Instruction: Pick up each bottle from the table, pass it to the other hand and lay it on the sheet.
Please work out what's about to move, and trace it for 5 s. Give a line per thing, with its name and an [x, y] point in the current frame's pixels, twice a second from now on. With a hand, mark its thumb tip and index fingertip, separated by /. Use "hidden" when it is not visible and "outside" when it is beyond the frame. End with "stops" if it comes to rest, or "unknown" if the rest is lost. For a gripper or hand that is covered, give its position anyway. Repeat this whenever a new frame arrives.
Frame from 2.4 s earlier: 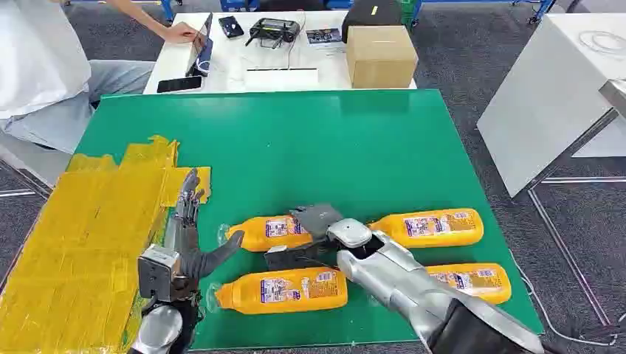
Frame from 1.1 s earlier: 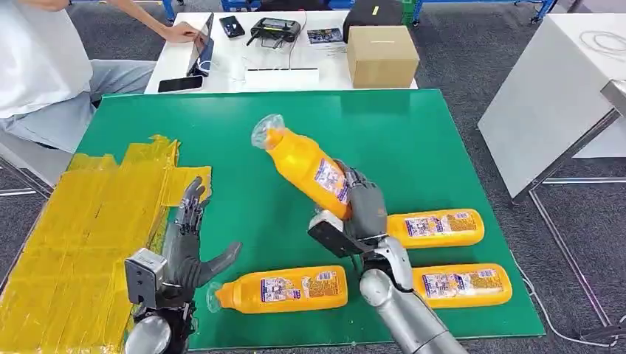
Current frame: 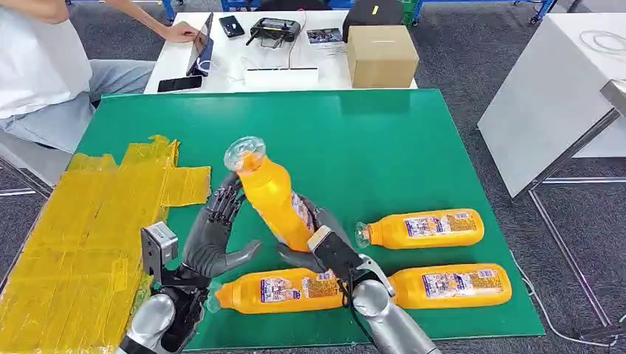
orange juice bottle: [276, 199] [257, 209] [246, 215] [242, 217] [242, 218] [200, 197] [175, 188] [163, 206] [145, 212] [139, 208] [140, 208]
left robot hand: [260, 243]/[238, 174] [263, 243]/[244, 172] [264, 241]/[252, 176] [263, 238]/[257, 184] [264, 237]/[252, 187] [230, 211]/[195, 184] [206, 204]/[185, 163] [189, 218]/[190, 182] [170, 222]/[172, 183] [161, 220]/[161, 178] [164, 220]/[164, 178]
right robot hand: [279, 246]/[296, 195] [265, 255]/[278, 202] [256, 259]/[266, 205] [252, 262]/[260, 205] [252, 264]/[259, 205] [266, 244]/[290, 174] [289, 226]/[331, 153] [288, 225]/[334, 146] [276, 232]/[317, 149] [268, 236]/[306, 153] [268, 237]/[302, 155]
human hand on the right: [193, 40]/[202, 39] [193, 40]/[202, 39] [193, 40]/[202, 39] [193, 40]/[202, 39] [193, 40]/[202, 39] [193, 40]/[202, 39] [193, 40]/[202, 39] [193, 40]/[202, 39] [193, 41]/[202, 39] [155, 39]/[165, 40] outside

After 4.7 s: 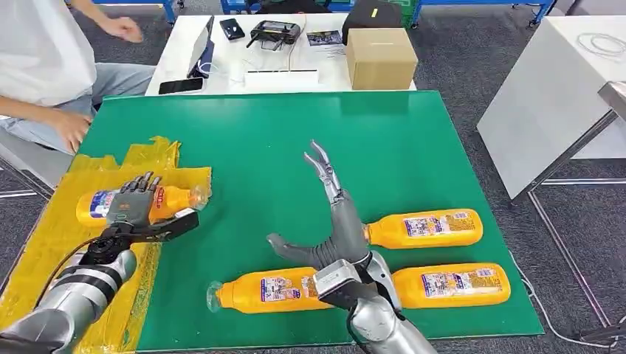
orange juice bottle: [140, 205] [141, 209] [141, 209] [141, 209] [143, 207] [153, 196] [162, 184] [192, 128] [218, 78] stops
orange juice bottle: [280, 290] [280, 290] [280, 290] [280, 290] [280, 289] [282, 283] [283, 277] [284, 273] [284, 272] [284, 265] [280, 249]
left robot hand: [161, 219]/[160, 177] [166, 220]/[166, 179] [174, 220]/[173, 180] [177, 217]/[175, 171] [183, 213]/[174, 159] [187, 213]/[166, 154] [192, 213]/[157, 150] [195, 214]/[155, 151] [197, 213]/[157, 152] [201, 211]/[162, 149] [207, 213]/[167, 149]
right robot hand: [267, 237]/[304, 154] [268, 238]/[301, 156] [271, 237]/[303, 157] [272, 250]/[292, 173] [274, 290]/[264, 219] [290, 291]/[273, 229] [307, 293]/[283, 239] [314, 291]/[287, 242] [314, 290]/[290, 239] [312, 285]/[293, 237] [309, 272]/[291, 229]
human hand on the left: [92, 119]/[82, 149] [94, 119]/[82, 149] [93, 119]/[81, 149] [92, 118]/[80, 148] [95, 121]/[84, 151] [112, 140]/[102, 166] [128, 160]/[120, 182] [175, 131]/[180, 148] [168, 101]/[179, 114] [91, 118]/[86, 137] [74, 127]/[67, 160]
human hand on the right: [130, 38]/[141, 40] outside outside outside outside outside [195, 33]/[203, 25] stops

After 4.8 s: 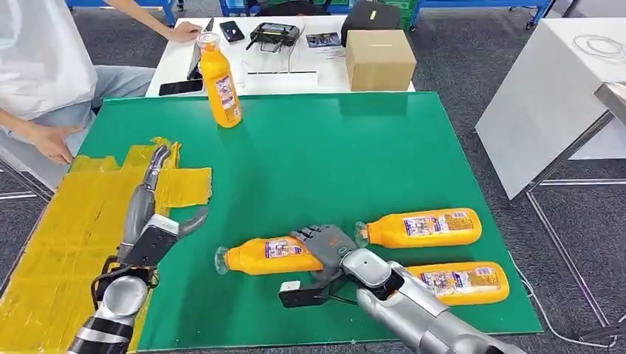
orange juice bottle: [284, 253] [275, 243] [291, 206] [289, 190] [256, 200] [231, 216] [219, 226] [217, 228] [209, 222] [196, 210] [183, 198]
left robot hand: [206, 208]/[167, 147] [207, 219]/[167, 154] [202, 216]/[161, 155] [213, 228]/[191, 164] [230, 241]/[215, 179] [233, 248]/[230, 175] [235, 251]/[237, 174] [236, 250]/[231, 189] [232, 241]/[217, 192] [223, 226]/[202, 180] [215, 211]/[186, 168]
right robot hand: [311, 275]/[291, 234] [306, 269]/[291, 222] [311, 242]/[319, 191] [301, 231]/[318, 177] [276, 241]/[285, 186] [257, 257]/[259, 200] [247, 265]/[246, 208] [245, 268]/[245, 210] [252, 265]/[259, 203] [265, 259]/[282, 192] [278, 253]/[306, 180]
human hand on the left: [81, 128]/[71, 161] [64, 124]/[61, 157] [63, 121]/[56, 156] [60, 123]/[57, 155] [59, 122]/[55, 153] [58, 123]/[56, 153] [59, 123]/[56, 153] [60, 122]/[59, 155] [71, 115]/[70, 145] [91, 104]/[86, 126] [111, 92]/[102, 108]

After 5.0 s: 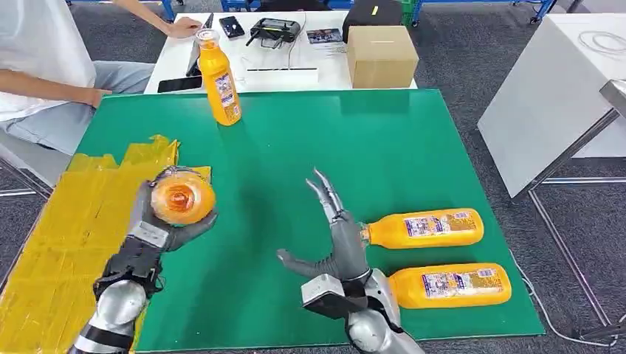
orange juice bottle: [183, 198] [171, 185] [152, 187] [143, 200] [140, 207] [144, 206] [148, 209] [152, 211] [148, 205] [151, 155] [170, 106]
left robot hand: [215, 211]/[186, 168] [189, 199]/[186, 161] [168, 201]/[173, 166] [163, 212]/[166, 177] [162, 218]/[164, 181] [171, 216]/[172, 177] [181, 216]/[184, 175] [192, 215]/[195, 173] [201, 209]/[202, 162] [210, 219]/[202, 156] [222, 242]/[208, 167]
right robot hand: [278, 253]/[306, 180] [295, 241]/[340, 165] [300, 232]/[353, 153] [298, 230]/[349, 151] [296, 230]/[345, 150] [295, 231]/[342, 152] [295, 233]/[342, 154] [295, 234]/[342, 155] [296, 236]/[342, 159] [310, 239]/[338, 169] [347, 241]/[353, 179]
human hand on the left: [111, 92]/[102, 108] [108, 93]/[100, 108] [103, 37]/[109, 49] [97, 15]/[101, 23] [95, 1]/[99, 10] [101, 27]/[105, 40] [112, 88]/[111, 106] [124, 150]/[117, 172] [124, 182]/[115, 210] [140, 153]/[145, 179] [169, 127]/[183, 146]

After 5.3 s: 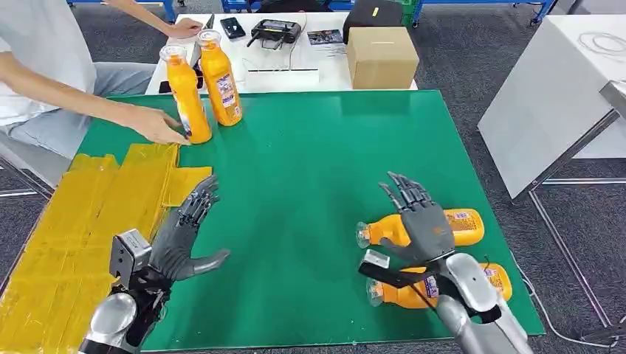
orange juice bottle: [423, 229] [423, 229] [423, 229] [422, 228] [421, 225] [419, 223] [418, 221] [394, 197] [361, 173] [299, 184] [262, 198]
left robot hand: [229, 252]/[215, 176] [236, 253]/[224, 178] [236, 247]/[223, 171] [239, 244]/[227, 168] [240, 243]/[229, 167] [241, 242]/[231, 166] [242, 242]/[232, 166] [246, 245]/[237, 170] [257, 247]/[249, 172] [267, 243]/[254, 172] [269, 242]/[263, 175]
right robot hand: [381, 241]/[380, 183] [426, 238]/[419, 178] [439, 231]/[427, 179] [441, 233]/[423, 182] [443, 236]/[429, 190] [446, 239]/[435, 198] [447, 240]/[437, 202] [418, 222]/[415, 182] [367, 207]/[385, 167] [303, 227]/[325, 182] [273, 245]/[293, 197]
human hand on the left: [180, 124]/[190, 143] [82, 118]/[82, 132] [92, 127]/[86, 141] stops

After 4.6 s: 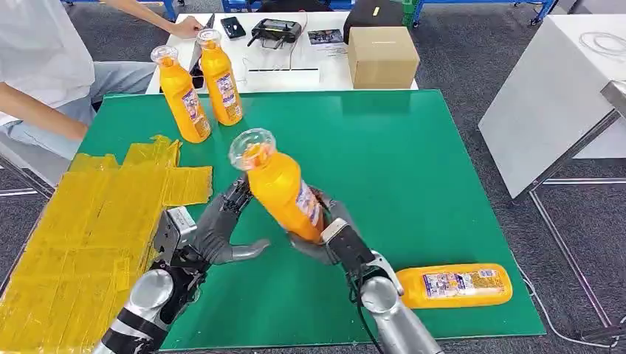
orange juice bottle: [283, 190] [257, 200] [234, 204] [215, 190] [191, 174] [163, 167] [138, 192] [140, 200] [141, 201] [141, 206] [142, 210]
left robot hand: [269, 242]/[253, 172] [268, 242]/[265, 176] [264, 237]/[266, 177] [249, 215]/[236, 175] [218, 196]/[207, 158] [178, 186]/[178, 142] [152, 204]/[154, 169] [153, 214]/[155, 180] [156, 215]/[156, 175] [178, 218]/[173, 168] [199, 221]/[189, 162]
right robot hand: [289, 234]/[309, 187] [269, 248]/[289, 199] [256, 259]/[276, 204] [265, 258]/[284, 190] [293, 245]/[328, 171] [329, 228]/[387, 153] [339, 221]/[405, 146] [338, 220]/[401, 145] [337, 220]/[399, 147] [336, 234]/[378, 163] [334, 249]/[356, 179]
human hand on the left: [92, 131]/[84, 145] [92, 131]/[84, 145] [92, 131]/[84, 145] [92, 131]/[84, 145] [92, 131]/[84, 145] [92, 131]/[84, 145] [92, 131]/[84, 145] [92, 131]/[84, 145] [92, 131]/[84, 145] [101, 156]/[92, 177] [109, 181]/[101, 209]

